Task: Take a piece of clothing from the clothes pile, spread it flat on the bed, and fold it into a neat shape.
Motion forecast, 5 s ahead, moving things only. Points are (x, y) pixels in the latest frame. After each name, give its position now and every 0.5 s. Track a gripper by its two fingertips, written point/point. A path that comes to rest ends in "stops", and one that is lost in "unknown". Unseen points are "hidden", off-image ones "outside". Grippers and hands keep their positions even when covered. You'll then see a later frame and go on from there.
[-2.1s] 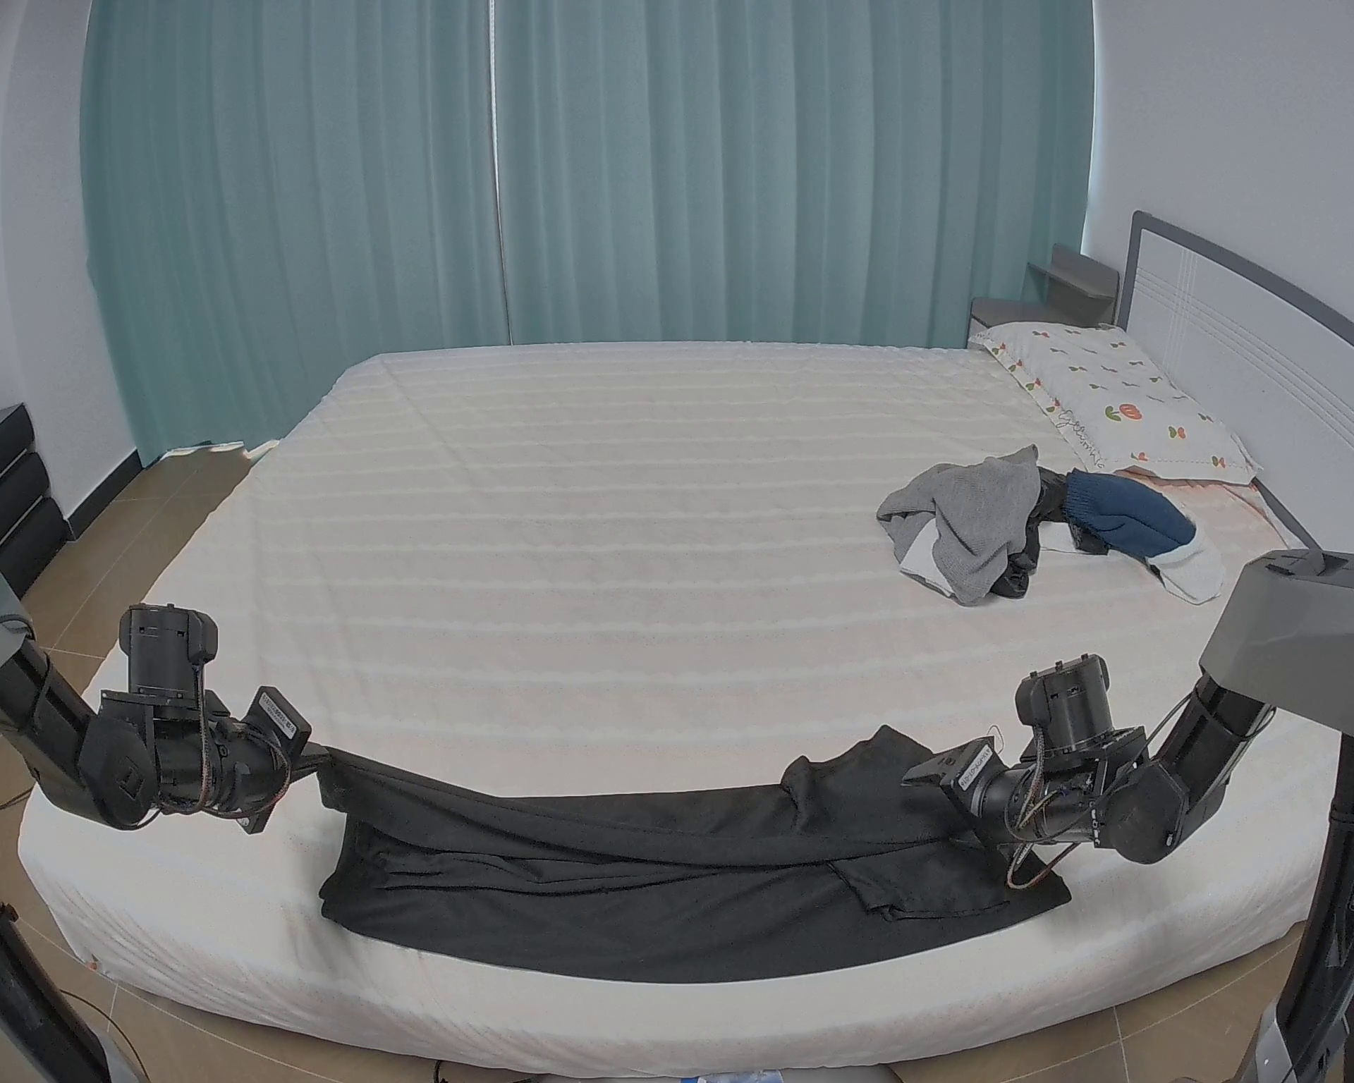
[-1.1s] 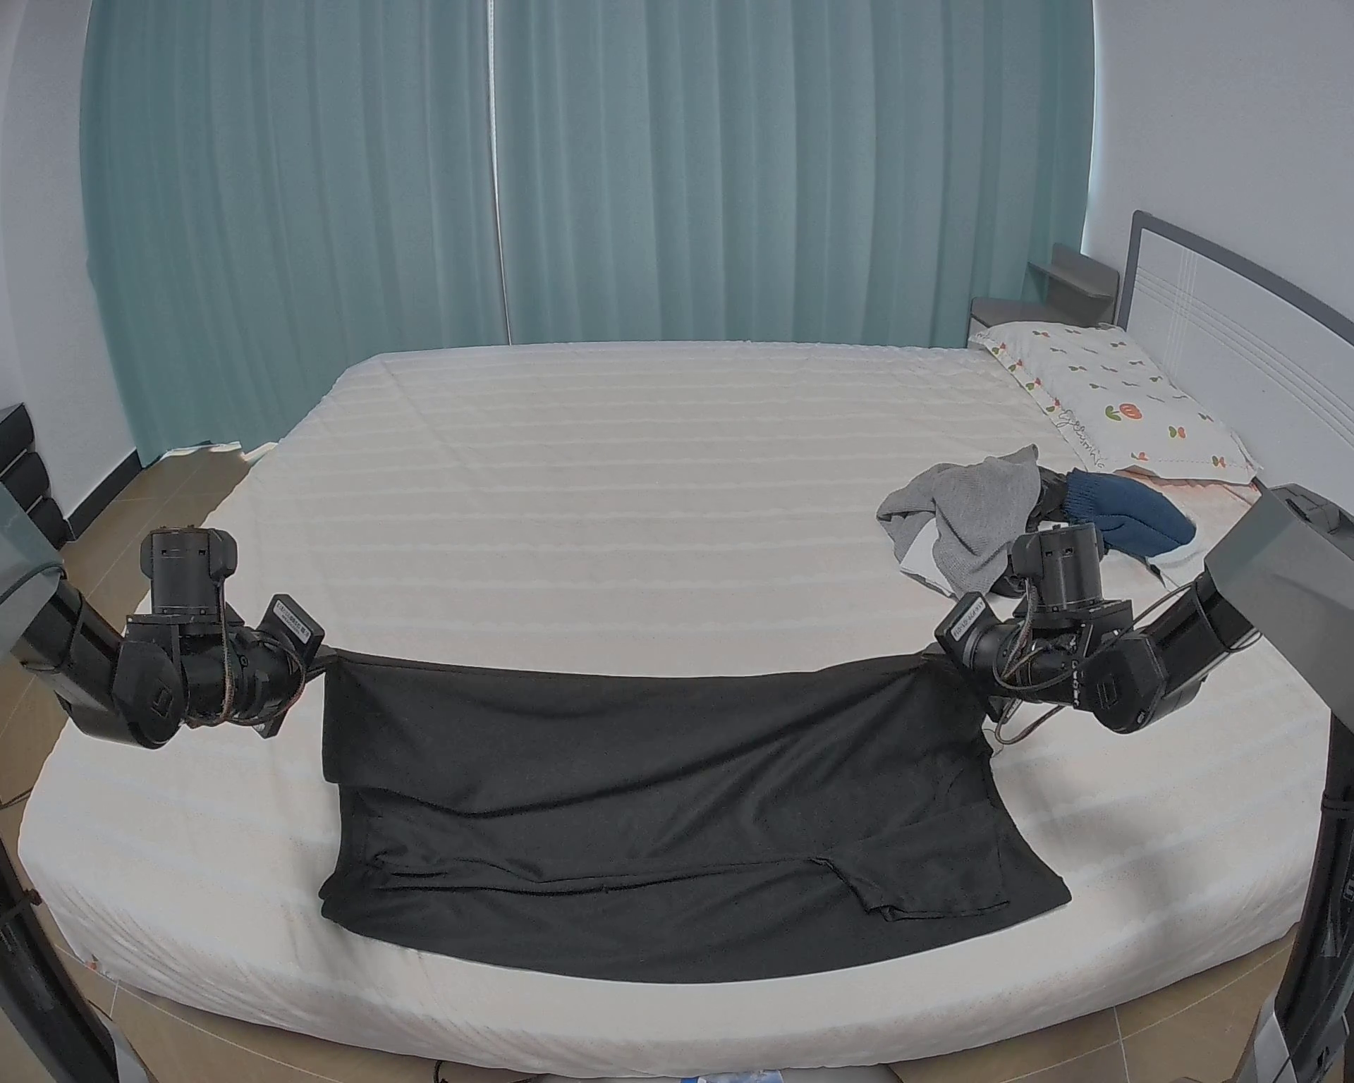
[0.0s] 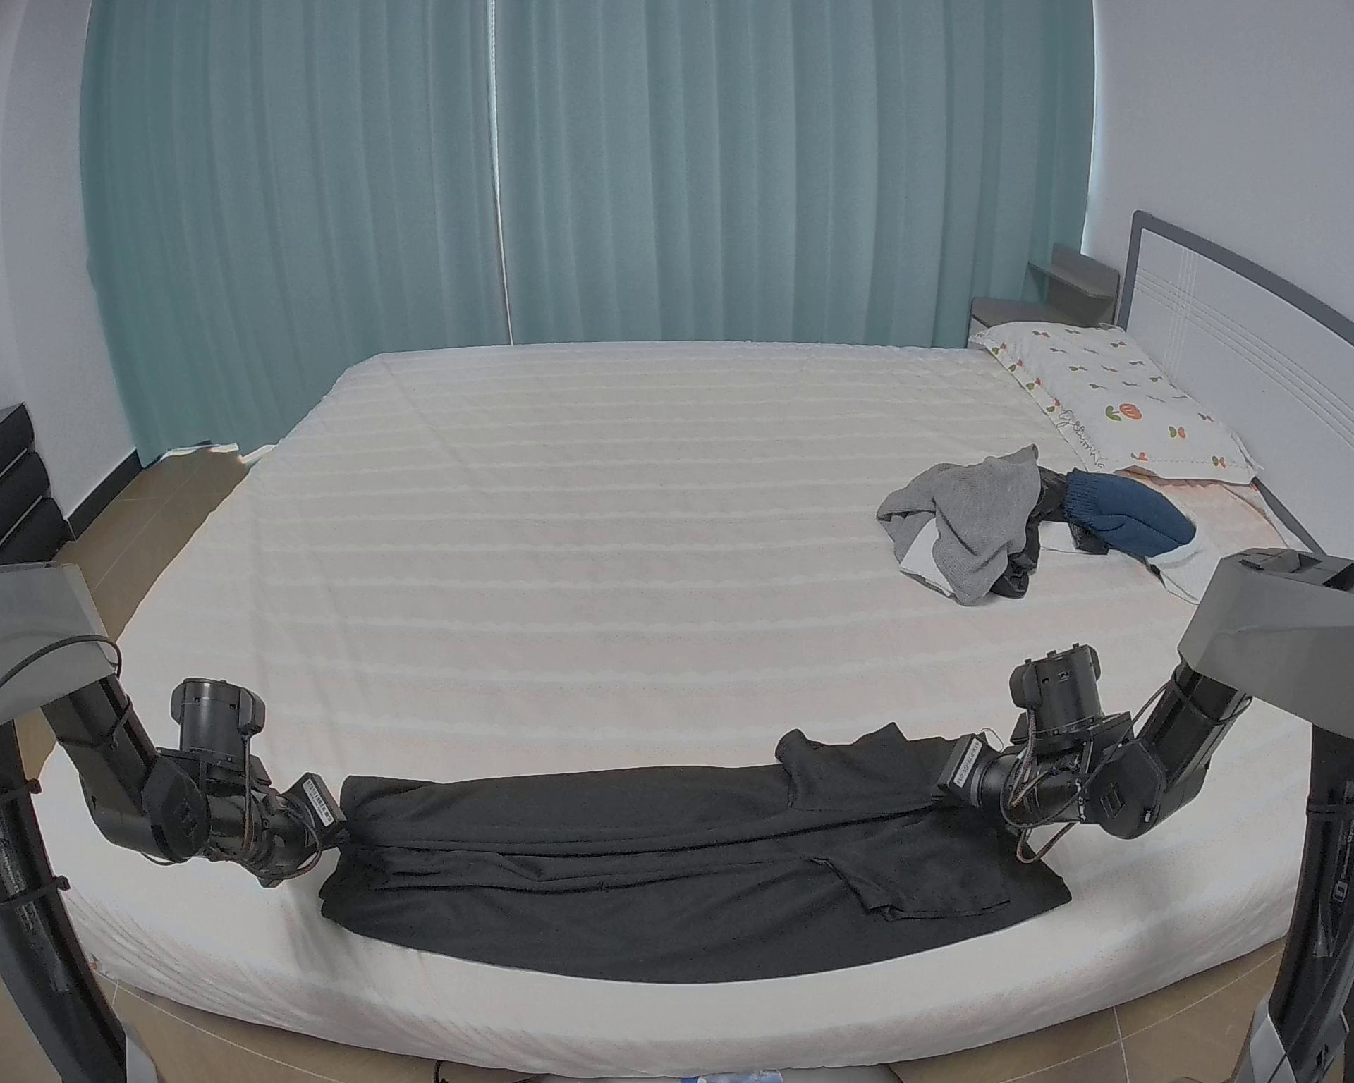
robot's left gripper: (342, 842)/(346, 839) (343, 857)/(347, 854) (302, 856)/(362, 799) (318, 802)/(372, 737) (358, 770)/(361, 766) (338, 749)/(341, 745) (344, 739)/(346, 735) (334, 760)/(361, 717) (331, 804)/(379, 731) (428, 855)/(495, 785) (457, 885)/(529, 819)
robot's right gripper: (938, 786)/(942, 789) (936, 800)/(944, 805) (936, 716)/(997, 771) (966, 678)/(1012, 745) (972, 679)/(1016, 745) (970, 688)/(1014, 754) stops

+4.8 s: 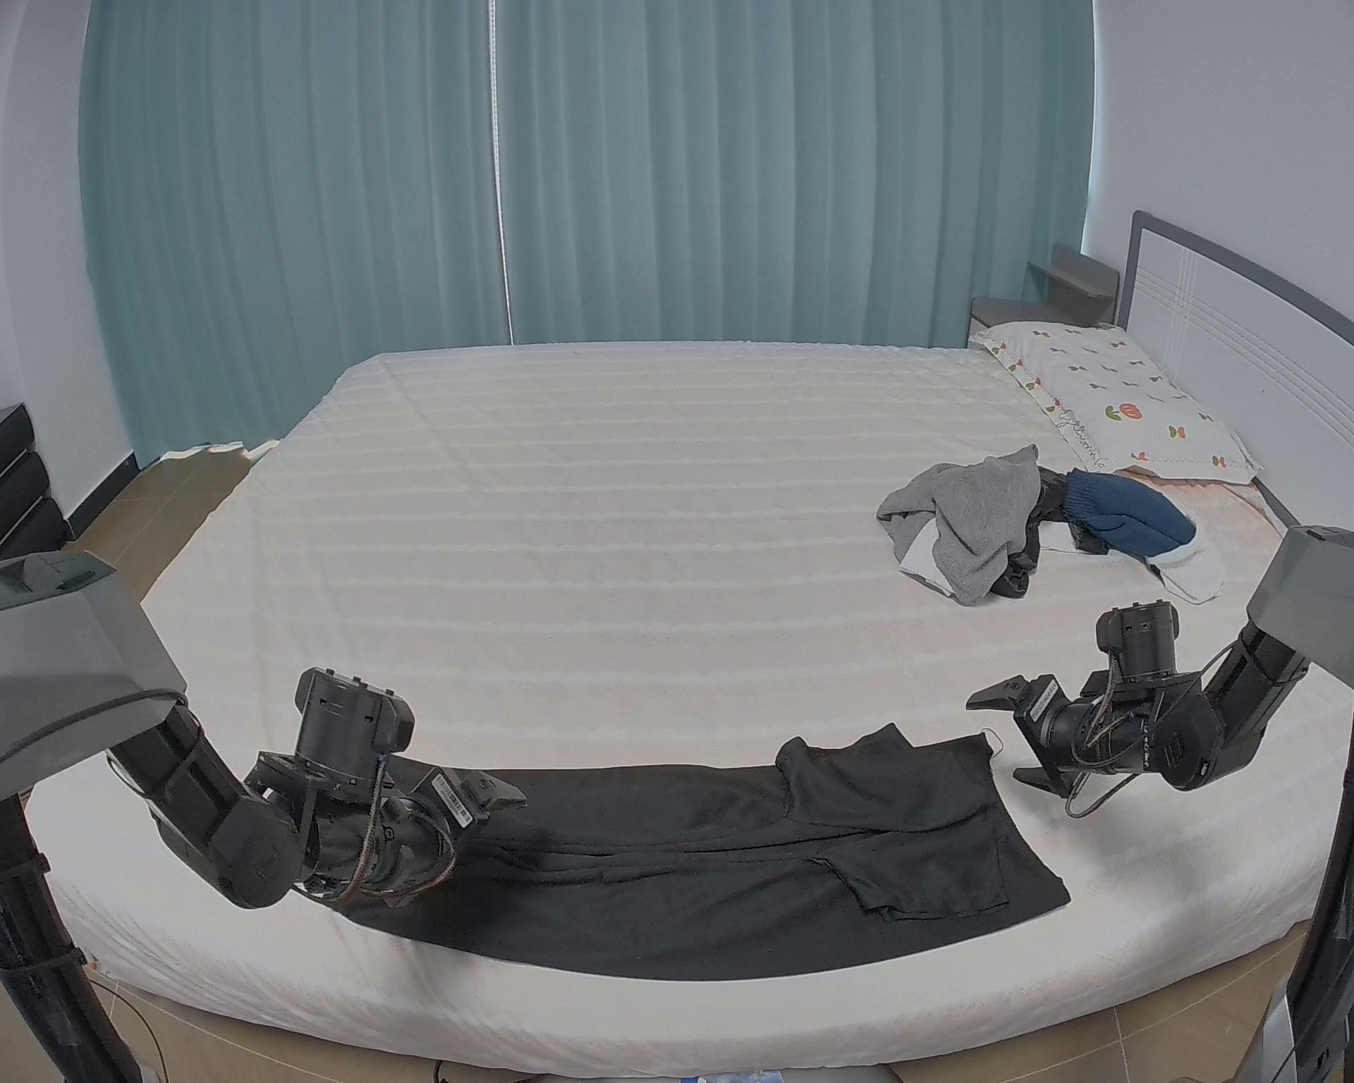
robot's left gripper: (448, 872)/(518, 803) (442, 869)/(512, 803) (377, 832)/(436, 763) (336, 822)/(393, 756) (327, 802)/(380, 739) (341, 818)/(409, 791) (356, 829)/(426, 810) (338, 823)/(412, 811) (361, 824)/(424, 816) (384, 823)/(390, 822) (380, 817)/(386, 816)

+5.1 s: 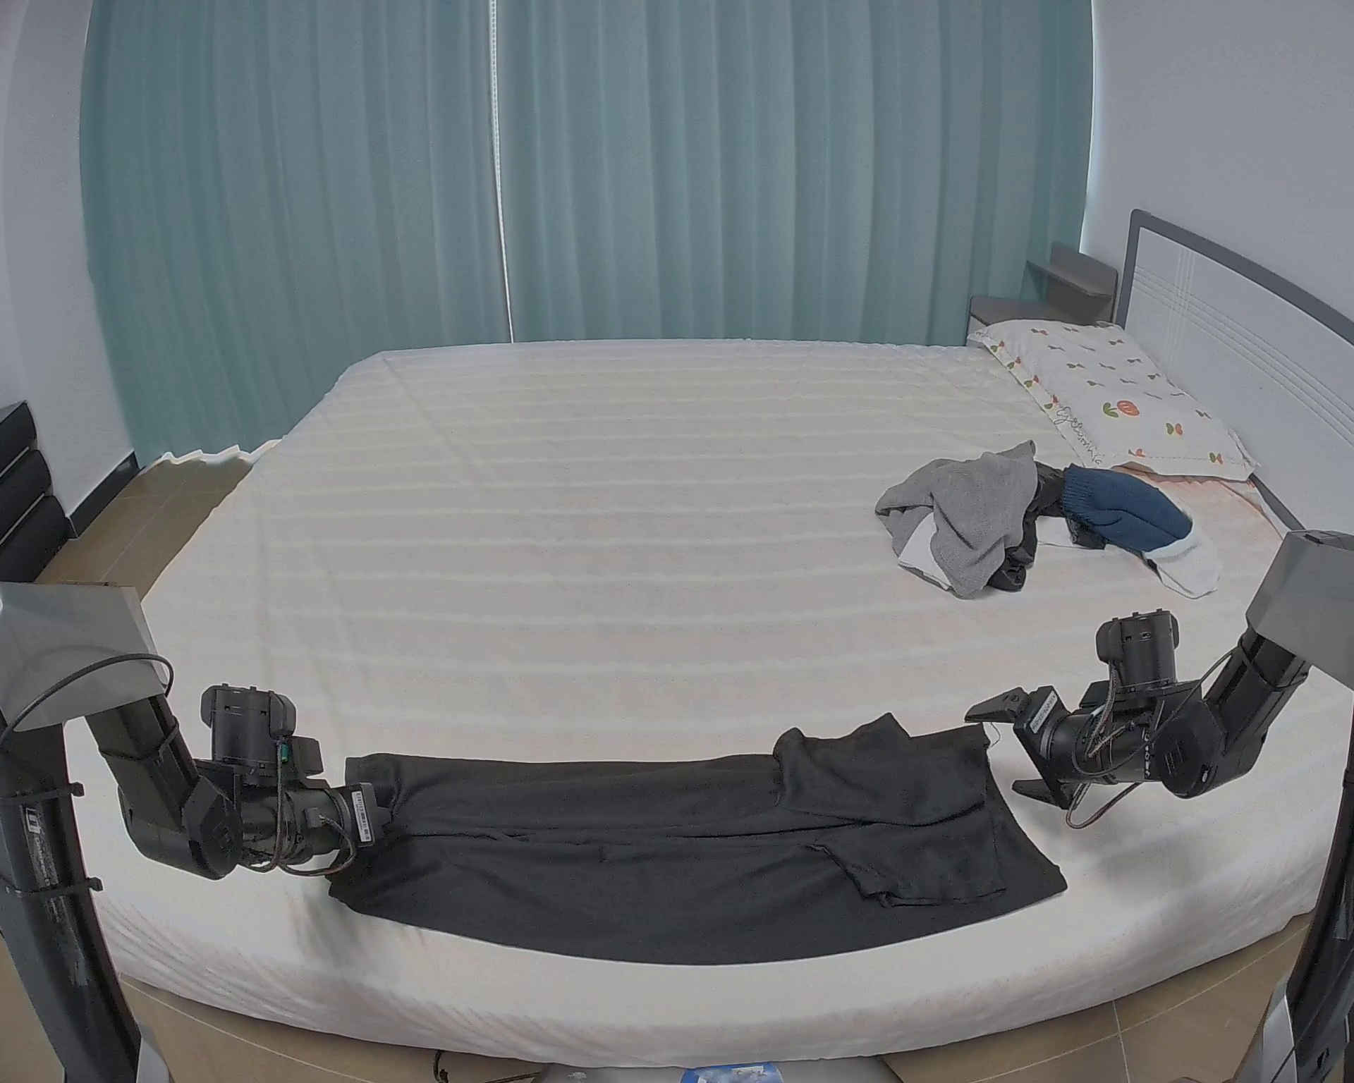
black T-shirt: (694, 846) (698, 820) (690, 811) (659, 814) (603, 813) (547, 812) (518, 816) (520, 816) (520, 819) (559, 823) (647, 829)
robot's left gripper: (380, 817)/(386, 816) (386, 791)/(392, 789) (390, 772)/(396, 770) (416, 766)/(423, 763) (471, 726)/(479, 722) (554, 698)/(562, 695) (604, 723)/(626, 713) (548, 741)/(646, 696) (471, 756)/(551, 687) (412, 785)/(473, 706) (406, 768)/(463, 689)
robot's right gripper: (973, 708)/(1017, 776) (972, 709)/(1017, 777) (972, 710)/(1016, 777) (973, 708)/(1018, 776) (971, 708)/(1016, 775) (966, 710)/(1011, 777) (958, 714)/(1005, 781) (952, 721)/(999, 787) (950, 716)/(998, 782) (899, 714)/(959, 770) (815, 703)/(888, 741)

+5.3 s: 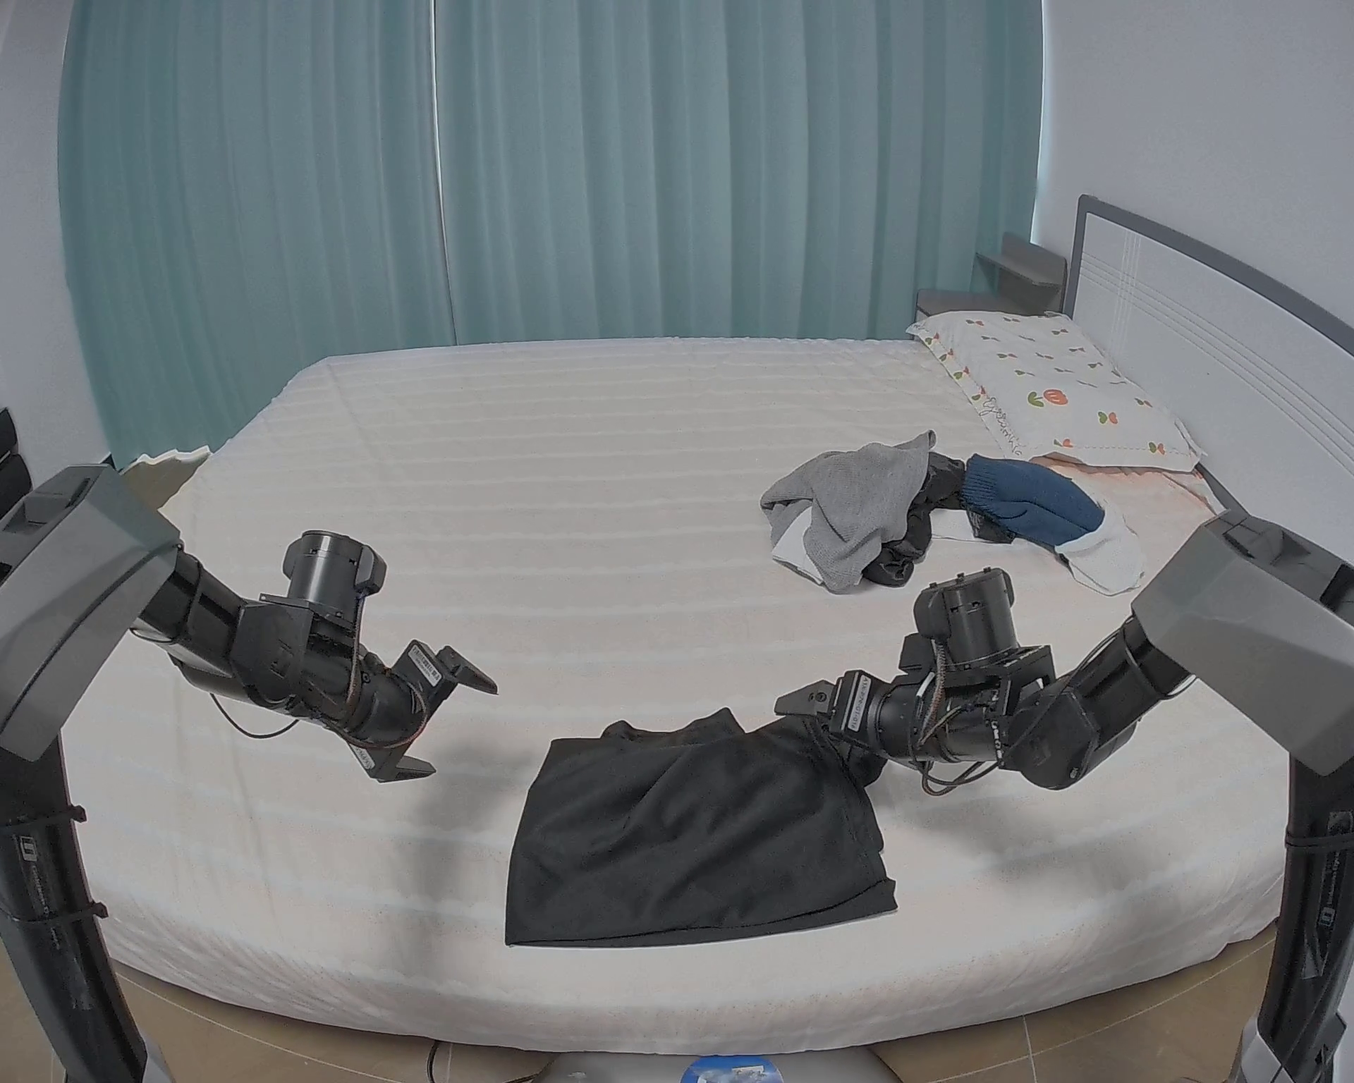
robot's left gripper: (442, 769)/(503, 694) (469, 785)/(532, 714) (468, 783)/(534, 715) (501, 778)/(572, 715) (552, 751)/(562, 743) (524, 745)/(528, 741) (532, 781)/(594, 727) (572, 758)/(583, 749) (534, 747)/(538, 743) (516, 752)/(520, 748) (502, 767)/(539, 733)
robot's right gripper: (788, 693)/(865, 727) (758, 688)/(835, 721) (818, 709)/(822, 711) (849, 713)/(853, 716) (847, 706)/(851, 709) (845, 705)/(849, 708) (843, 707)/(847, 709) (842, 707)/(845, 710) (842, 701)/(845, 703) (840, 704)/(844, 706) (815, 690)/(866, 722)

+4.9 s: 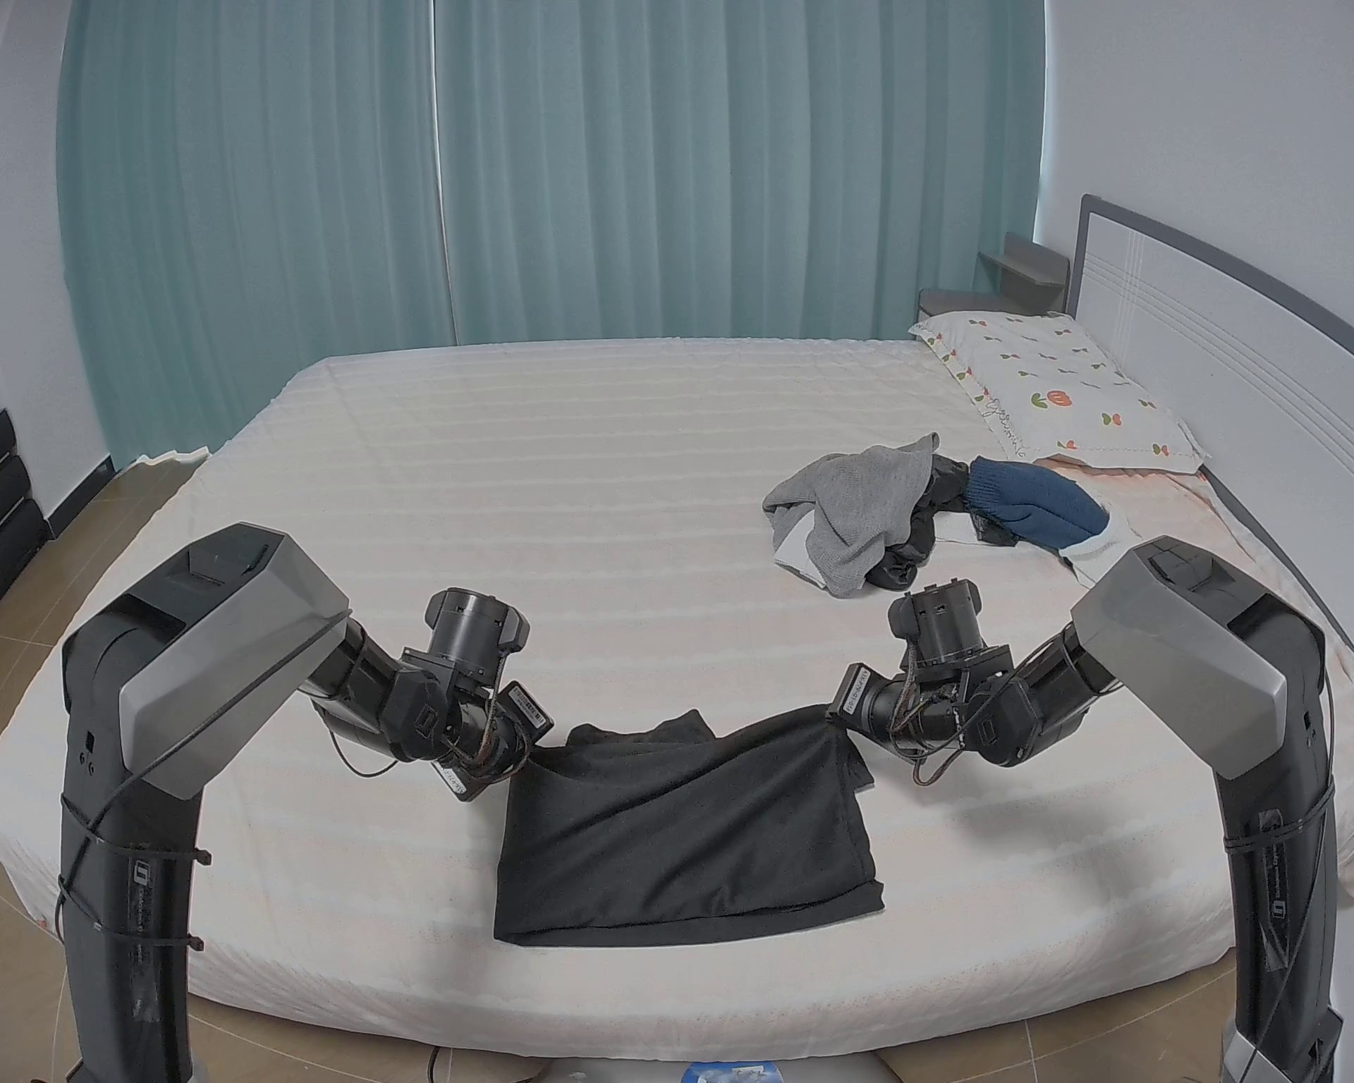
robot's left gripper: (513, 757)/(526, 745) (478, 789)/(545, 725) (454, 830)/(515, 759) (446, 835)/(507, 762) (446, 836)/(506, 763) (446, 835)/(506, 763) (449, 829)/(509, 757) (487, 779)/(550, 710) (511, 768)/(560, 718) (524, 746)/(527, 742) (513, 750)/(516, 746)
robot's right gripper: (830, 699)/(853, 713) (816, 739)/(885, 780) (827, 788)/(895, 816) (837, 829)/(858, 836) (872, 854)/(876, 854) (890, 874)/(894, 875) (857, 824)/(928, 840) (823, 704)/(887, 742) (818, 690)/(865, 719) (854, 695)/(857, 697) (867, 687)/(870, 690)

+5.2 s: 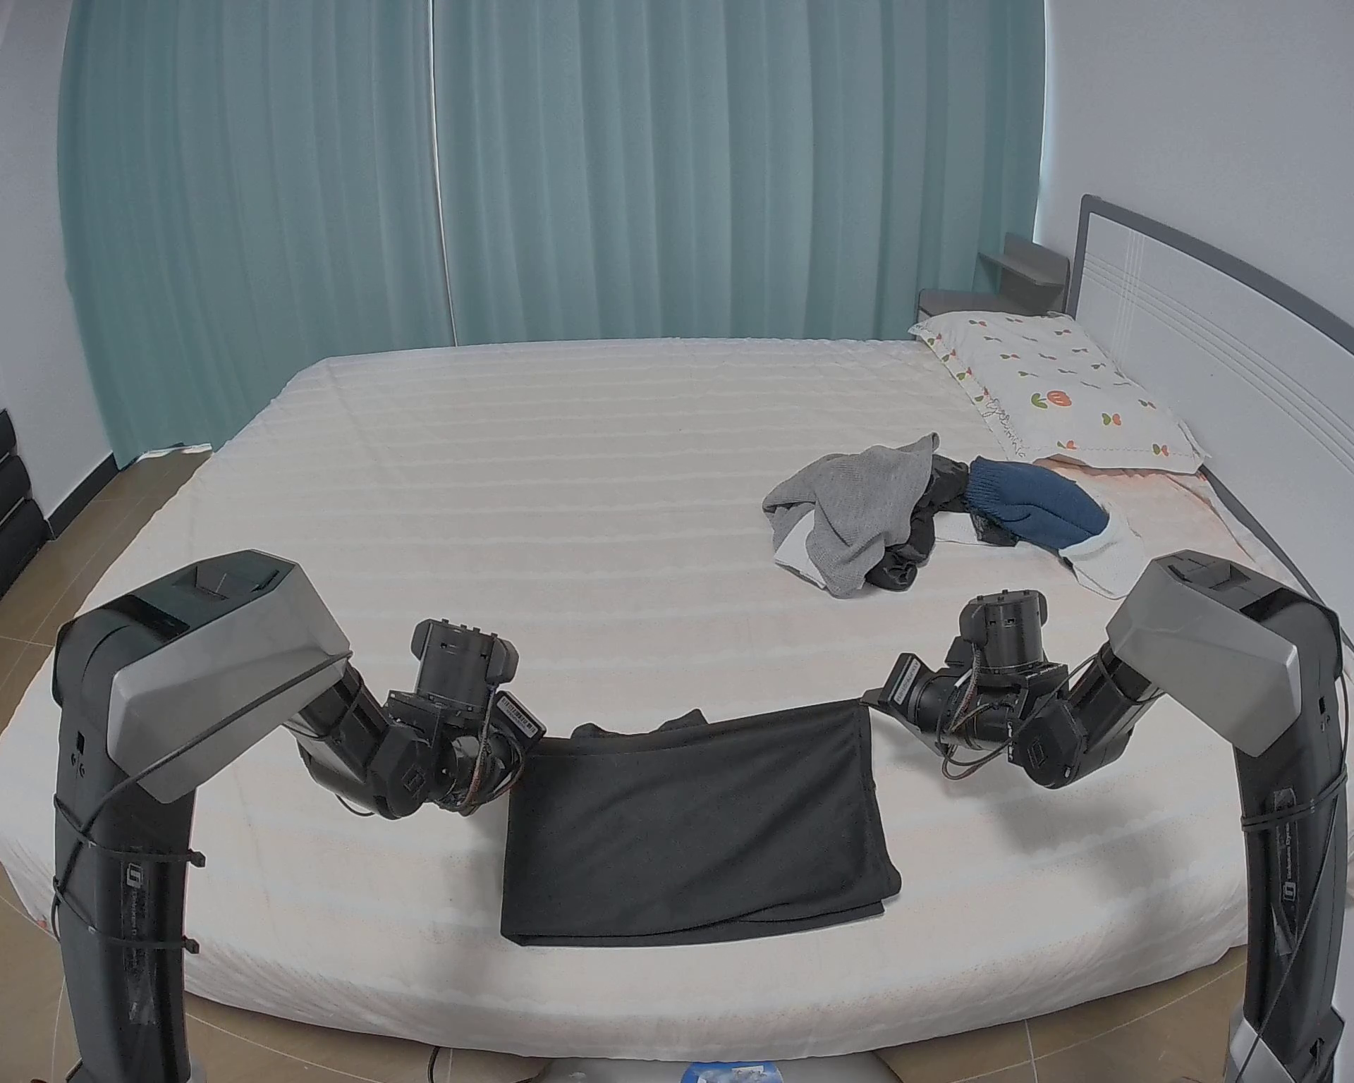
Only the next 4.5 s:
robot's left gripper: (510, 751)/(514, 747) (493, 775)/(534, 731) (471, 798)/(532, 729) (456, 840)/(510, 761) stops
robot's right gripper: (868, 689)/(871, 691) (856, 691)/(871, 703) (851, 716)/(909, 763) (860, 826)/(925, 864) (884, 868)/(892, 872) (898, 881)/(902, 882) (908, 885)/(911, 887) (913, 892)/(916, 893) (917, 895)/(921, 896) (883, 839)/(952, 868)

